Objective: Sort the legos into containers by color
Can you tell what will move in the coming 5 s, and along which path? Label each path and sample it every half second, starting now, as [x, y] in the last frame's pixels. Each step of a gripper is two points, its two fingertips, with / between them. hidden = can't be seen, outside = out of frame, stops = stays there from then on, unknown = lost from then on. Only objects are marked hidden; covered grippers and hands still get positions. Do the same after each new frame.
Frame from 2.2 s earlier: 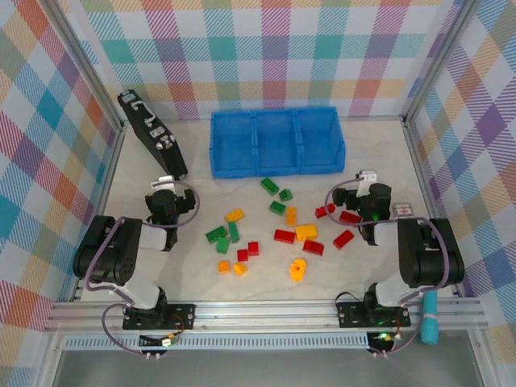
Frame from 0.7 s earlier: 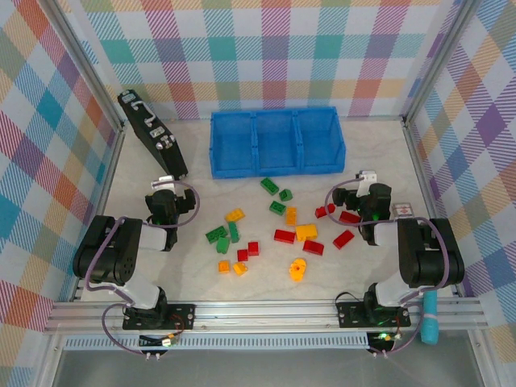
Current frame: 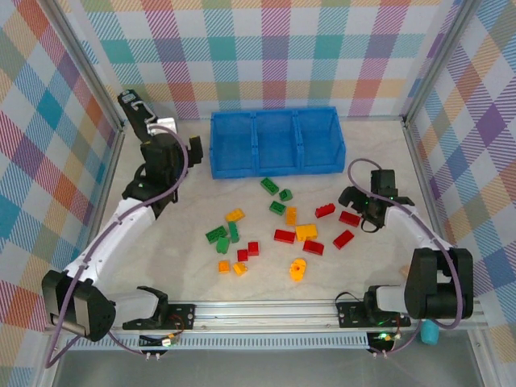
red lego brick: [349, 219] [349, 219] [350, 220] [352, 221] [355, 223] hidden hidden hidden hidden hidden [322, 160]
robot's left gripper: [156, 143]/[189, 138] [161, 141]/[196, 140] [163, 144]/[197, 144] [162, 144]/[197, 145] [154, 135]/[191, 139] [183, 151]/[214, 163] [188, 151]/[217, 166] [192, 151]/[220, 167] [194, 151]/[222, 167] [189, 151]/[218, 169] [190, 156]/[217, 175]
robot's right gripper: [346, 200]/[369, 214] [343, 212]/[365, 227] [343, 213]/[365, 227] [343, 217]/[364, 226] [346, 219]/[360, 224] [342, 141]/[358, 145] [313, 140]/[328, 140] [310, 147]/[325, 146] [308, 150]/[329, 148] [317, 149]/[339, 154] [325, 195]/[339, 211]

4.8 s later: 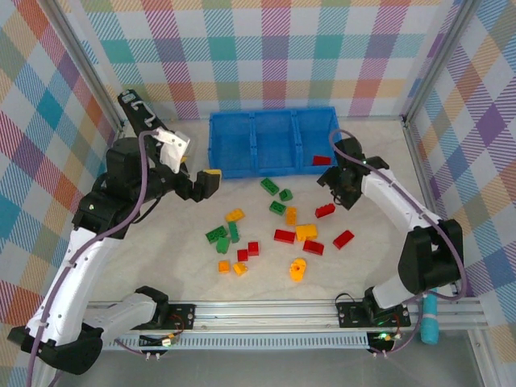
red lego brick: [325, 210] [325, 210] [327, 213] [324, 173] [321, 154] stops
red lego brick: [343, 239] [343, 239] [343, 239] [343, 239] [343, 239] [343, 239] [343, 239] [343, 239] [343, 240] [343, 236] [331, 170]
robot's right gripper: [325, 185]/[342, 200] [324, 203]/[335, 220] [322, 210]/[328, 219] [319, 174]/[324, 178] [317, 146]/[322, 148] [316, 152]/[328, 155] [325, 169]/[343, 178] [338, 235]/[354, 252] [333, 232]/[350, 246] [339, 237]/[347, 244] [328, 163]/[336, 166]

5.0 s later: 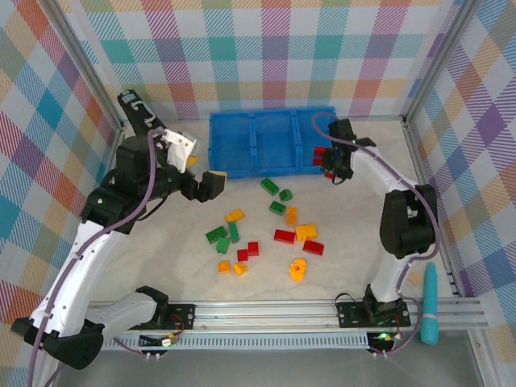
red lego brick: [331, 171] [324, 154] hidden [319, 140] stops
robot's right gripper: [329, 168]/[336, 171] [318, 147]/[326, 148] [316, 144]/[331, 145] [320, 185]/[341, 188] [311, 236]/[325, 217] [318, 269]/[322, 240] [315, 262]/[317, 239] [313, 262]/[315, 246] [321, 240]/[323, 232] [332, 162]/[337, 155] [319, 144]/[325, 137]

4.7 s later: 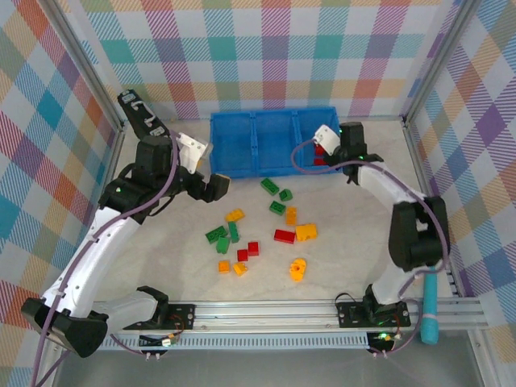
small yellow lego brick: [311, 231] [311, 231] [311, 231] [311, 231] [311, 231] [311, 231] hidden hidden hidden [284, 139] [284, 139]
robot's right gripper: [329, 151]/[335, 145] [316, 146]/[324, 136] [313, 169]/[325, 144] [315, 236]/[315, 208] [316, 245]/[314, 218] [312, 238]/[310, 224] [310, 212]/[310, 201] [287, 164]/[287, 153] [280, 158]/[282, 138] [279, 153]/[292, 137] [291, 196]/[311, 197]

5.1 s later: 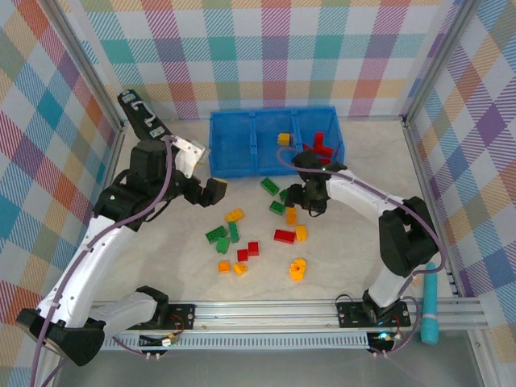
long yellow lego brick: [291, 215] [291, 215] [295, 214] hidden hidden [286, 160] stops
small yellow lego brick: [301, 233] [301, 233] [301, 233] [301, 233] [301, 233] [301, 233] [301, 233] [301, 233] [301, 233] [297, 197] [289, 160]
robot's right gripper: [290, 205]/[310, 208] [283, 216]/[301, 220] [291, 220]/[300, 221] [286, 180]/[294, 178] [280, 149]/[287, 147] [274, 155]/[288, 152] [290, 191]/[307, 189] [296, 223]/[313, 225] [293, 227]/[307, 228] [300, 226]/[308, 226] [283, 148]/[291, 147]

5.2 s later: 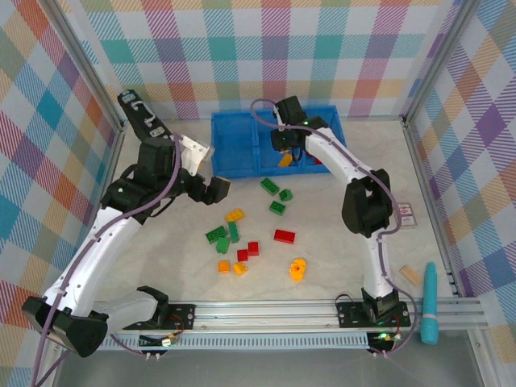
small yellow lego brick: [285, 148] hidden [271, 163] stops
robot's right gripper: [278, 142]/[285, 140] [275, 150]/[285, 148] [274, 163]/[287, 159] [300, 243]/[317, 242] [299, 260]/[318, 269] [290, 264]/[311, 273] [297, 270]/[308, 274] [291, 217]/[303, 218] [275, 156]/[286, 151] [278, 157]/[288, 152] [273, 157]/[287, 150]

